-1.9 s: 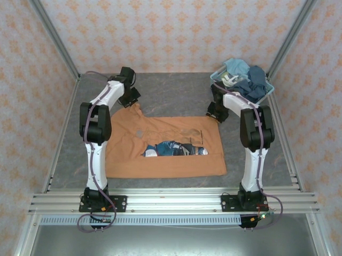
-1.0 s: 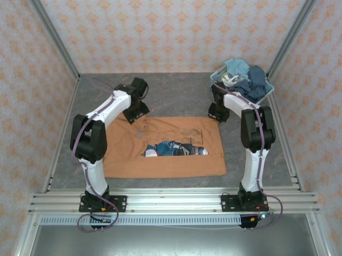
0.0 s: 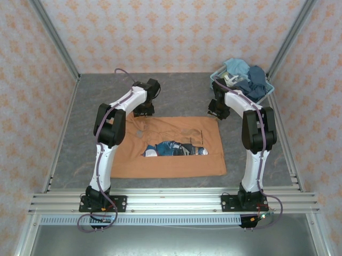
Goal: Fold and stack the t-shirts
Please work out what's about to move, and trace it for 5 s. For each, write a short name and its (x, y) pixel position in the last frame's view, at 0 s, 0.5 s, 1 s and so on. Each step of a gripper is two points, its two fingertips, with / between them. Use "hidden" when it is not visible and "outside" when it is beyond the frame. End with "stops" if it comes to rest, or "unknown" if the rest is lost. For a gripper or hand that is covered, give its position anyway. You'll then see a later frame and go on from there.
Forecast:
orange t-shirt: (160, 146) (160, 146) (160, 146) (160, 145) (160, 146) (160, 152) (160, 156) stops
robot's left gripper: (138, 116)/(145, 115) (138, 114)/(138, 114) (124, 108)/(124, 108) (122, 111)/(122, 111) (112, 109)/(112, 109) (99, 135)/(99, 135) (100, 157)/(100, 157) (104, 164)/(104, 164) (106, 170)/(107, 169) (111, 172)/(111, 172) (121, 173)/(121, 173)
robot's right gripper: (212, 114)/(217, 117) (212, 114)/(217, 117) (211, 116)/(216, 118) (214, 117)/(214, 117) (216, 113)/(216, 113) (221, 126)/(221, 126) (223, 137)/(223, 137) (225, 147)/(225, 147) (223, 150)/(225, 150) stops

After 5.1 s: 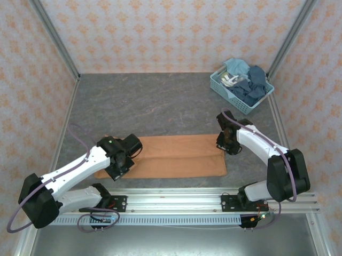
orange t-shirt: (161, 157) (161, 157) (161, 157) (160, 157) (160, 155) (161, 145) (161, 138) stops
robot's left gripper: (122, 173)/(122, 173) (132, 163)/(132, 163) (129, 167)/(129, 167) (111, 155)/(118, 148) (105, 146)/(109, 143) (105, 130)/(107, 129) (112, 126)/(120, 121) (128, 143)/(134, 140) (138, 144)/(138, 144) (146, 147)/(146, 147) (144, 152)/(149, 149)
robot's right gripper: (222, 148)/(226, 150) (222, 148)/(226, 150) (222, 149)/(226, 151) (219, 138)/(222, 140) (215, 135)/(217, 136) (217, 123)/(218, 124) (215, 119)/(222, 121) (209, 125)/(217, 128) (210, 125)/(217, 128) (211, 127)/(218, 130) (211, 128)/(218, 131)

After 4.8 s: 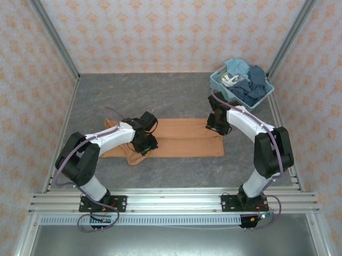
robot's left gripper: (149, 152)/(154, 149) (129, 162)/(133, 160) (129, 162)/(133, 158) (131, 159)/(131, 159) (127, 164)/(127, 164) (117, 168)/(127, 160) (127, 165)/(129, 163) (119, 145)/(119, 145) (109, 143)/(109, 143) (100, 139)/(106, 134) (117, 141)/(119, 139)
robot's right gripper: (211, 128)/(218, 131) (207, 128)/(214, 131) (200, 132)/(207, 135) (195, 131)/(201, 135) (195, 131)/(201, 135) (195, 131)/(201, 135) (195, 132)/(201, 135) (195, 132)/(202, 135) (195, 131)/(201, 134) (197, 132)/(203, 135) (209, 127)/(213, 129)

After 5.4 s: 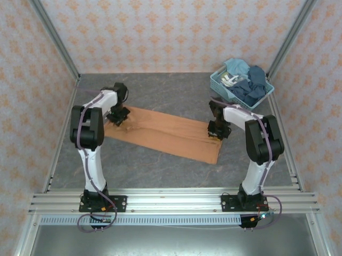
orange t-shirt: (162, 134) (168, 124) (169, 121) (169, 121) (169, 121) (169, 121) (168, 128) (168, 122) (168, 115) (168, 110) (168, 110)
robot's left gripper: (120, 125)/(121, 124) (157, 86)/(159, 84) (155, 76)/(160, 68) (141, 110)/(148, 104) (144, 161)/(152, 157) (152, 162)/(153, 161) (151, 171)/(151, 171) (153, 154)/(153, 154) (151, 122)/(151, 122) (145, 117)/(154, 111) (140, 143)/(147, 135)
robot's right gripper: (213, 138)/(216, 139) (184, 156)/(187, 157) (171, 147)/(178, 151) (188, 140)/(194, 145) (184, 157)/(191, 160) (182, 163)/(185, 164) (189, 169)/(189, 169) (187, 156)/(187, 156) (185, 124)/(185, 124) (183, 111)/(191, 115) (186, 135)/(195, 139)

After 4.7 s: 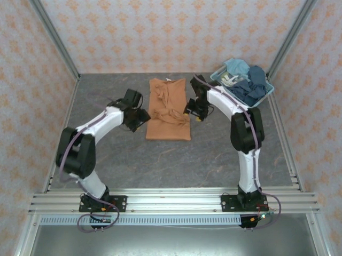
orange t-shirt: (168, 110) (168, 110) (168, 110) (164, 103) (160, 104) (159, 134) (157, 127) (155, 123) (154, 121) (152, 119) (146, 112)
robot's left gripper: (139, 126)/(148, 120) (143, 138)/(150, 130) (150, 135)/(151, 134) (150, 124)/(150, 124) (144, 123)/(145, 123) (143, 164)/(143, 164) (136, 148)/(136, 148) (130, 121)/(130, 121) (129, 113)/(136, 103) (148, 143)/(153, 133) (155, 130)/(155, 130)
robot's right gripper: (187, 115)/(195, 119) (185, 138)/(193, 143) (185, 137)/(188, 140) (184, 118)/(184, 118) (184, 114)/(184, 114) (185, 159)/(185, 159) (180, 136)/(180, 136) (172, 109)/(172, 109) (176, 97)/(183, 102) (181, 115)/(188, 123) (184, 114)/(190, 121)

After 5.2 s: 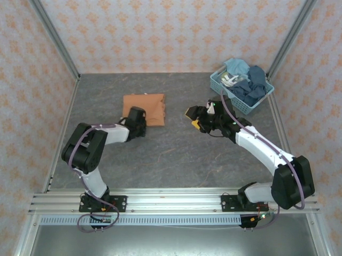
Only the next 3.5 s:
orange t-shirt: (144, 110) (111, 93) (103, 86) stops
robot's left gripper: (143, 124)/(143, 123) (108, 107)/(108, 107) (102, 98)/(103, 96) (89, 97)/(98, 80) (84, 126)/(99, 112) (91, 135)/(110, 129) (96, 124)/(114, 119) (100, 120)/(118, 117)
robot's right gripper: (186, 114)/(192, 122) (189, 115)/(195, 122) (186, 110)/(192, 118) (186, 97)/(195, 109) (212, 92)/(228, 103) (237, 125)/(256, 131) (237, 118)/(255, 125) (235, 115)/(252, 121)

